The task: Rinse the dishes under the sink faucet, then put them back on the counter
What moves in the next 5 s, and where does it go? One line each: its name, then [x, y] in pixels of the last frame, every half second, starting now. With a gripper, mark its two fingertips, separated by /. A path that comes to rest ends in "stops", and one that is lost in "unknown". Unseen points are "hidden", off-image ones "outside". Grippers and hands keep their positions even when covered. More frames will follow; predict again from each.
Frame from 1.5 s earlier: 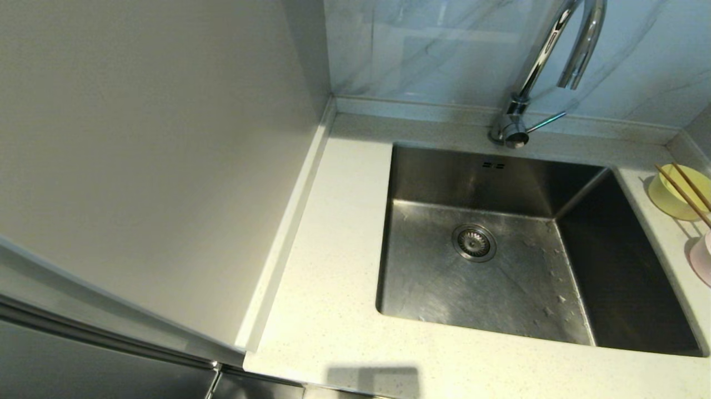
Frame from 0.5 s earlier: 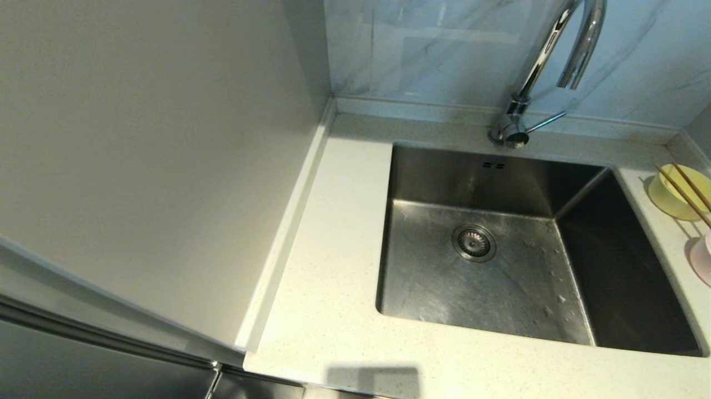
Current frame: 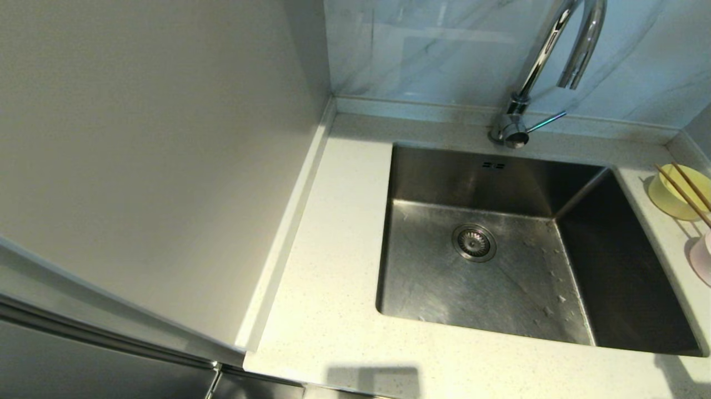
robot's right gripper: outside outside outside outside outside outside outside [689, 232]/outside [677, 228]/outside [689, 222]/outside [693, 226]/outside

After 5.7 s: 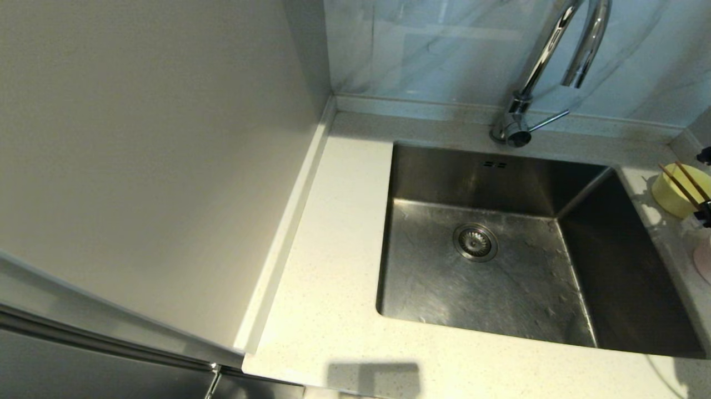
wooden chopstick: [691, 202] [691, 202] [694, 203] [698, 202] [701, 201] [695, 198] [690, 195] [678, 198] [638, 222] [598, 246] [565, 264]
wooden chopstick: [703, 197] [703, 197] [703, 197] [703, 197] [703, 197] [698, 195] [692, 193] [680, 196] [640, 220] [600, 244] [567, 263]
robot's right gripper: [694, 230]/outside [697, 232]/outside [697, 231]/outside [698, 232]/outside outside outside outside [686, 217]/[689, 217] [633, 241]/[636, 240] [598, 252]/[601, 252] [569, 275]/[571, 274]

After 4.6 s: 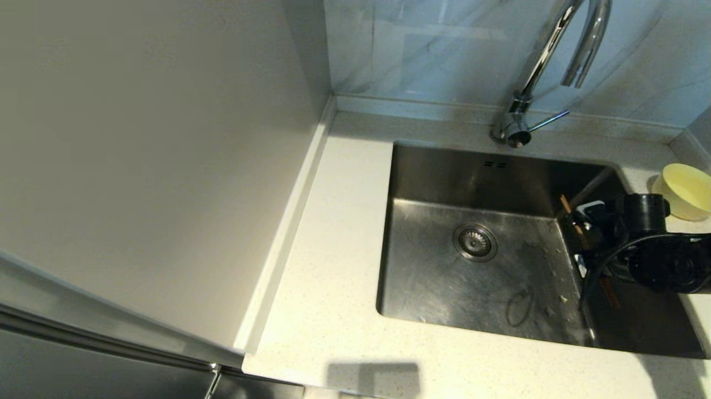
wooden chopstick: [590, 250] [560, 266] [547, 274] [541, 281] [541, 285] stops
wooden chopstick: [592, 249] [562, 265] [549, 273] [544, 280] stops
robot's right gripper: [593, 260]/[595, 259] [564, 276]/[566, 275] [550, 279]/[552, 279] [546, 288]/[548, 287] [545, 293]/[547, 293] [544, 293]/[546, 292] [539, 295]/[554, 289] [533, 295]/[563, 284] [540, 294]/[578, 280] [559, 280]/[608, 265] [611, 241]/[681, 228]

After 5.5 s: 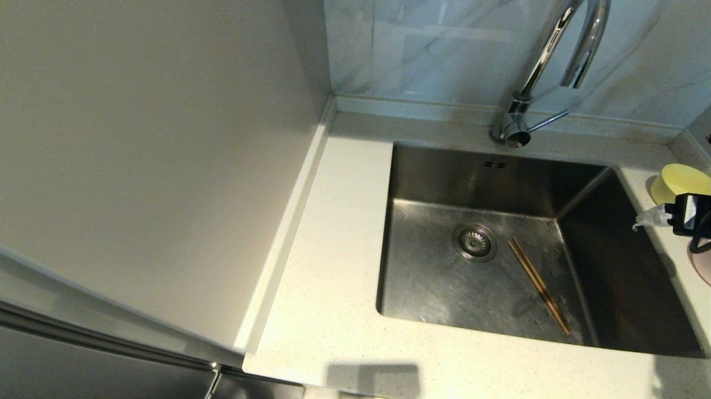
pink bowl: [709, 262] [709, 262] [709, 262] [709, 262] [709, 262] [709, 262] [709, 262] [708, 268] [707, 277] [707, 286] [661, 268]
robot's right gripper: [650, 220]/outside [689, 205]/outside outside outside outside outside outside outside outside outside outside

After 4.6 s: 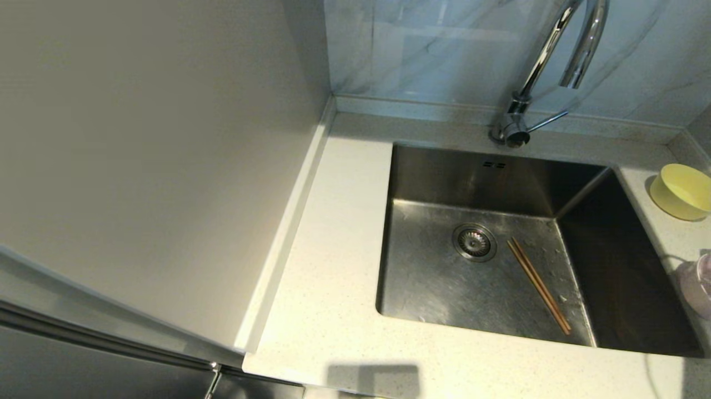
pink bowl: [707, 288] [650, 263] [594, 244] [544, 237] [502, 237] [477, 243] [469, 245] [468, 246] [467, 247] [471, 249] [474, 249]
robot's right gripper: outside [702, 288]/[704, 289] [631, 257]/[633, 258] [577, 243]/[579, 243] [533, 241]/[534, 241] [503, 247]/[504, 247] [493, 248]/[494, 249] [490, 252]/[492, 252] [490, 252]/[491, 252] [489, 252]/[497, 253] [482, 249]/[514, 254]

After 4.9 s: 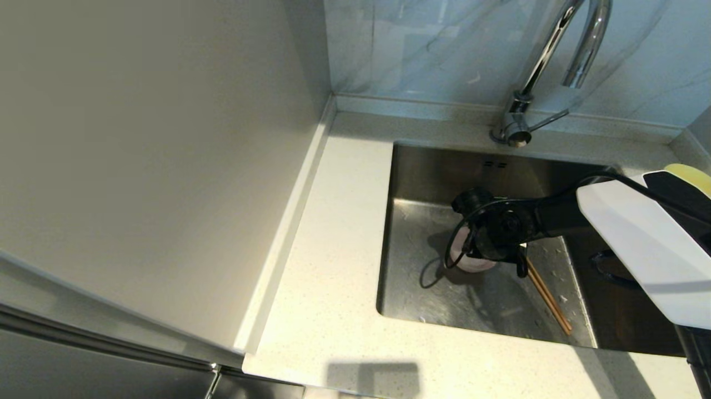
yellow bowl: [684, 193] hidden hidden [684, 193] [684, 193] [684, 193] [684, 193] [684, 193] [688, 200] [670, 198] [648, 193]
robot's right gripper: [482, 250]/[512, 254] [488, 242]/[530, 248] [542, 241]/[559, 243] [647, 233]/[649, 234] [673, 184]/[679, 183] [657, 173]/[706, 168] [652, 191]/outside [651, 198]/[701, 195] [672, 200]/[674, 200] [678, 187]/[680, 187] [602, 196]/[604, 195]

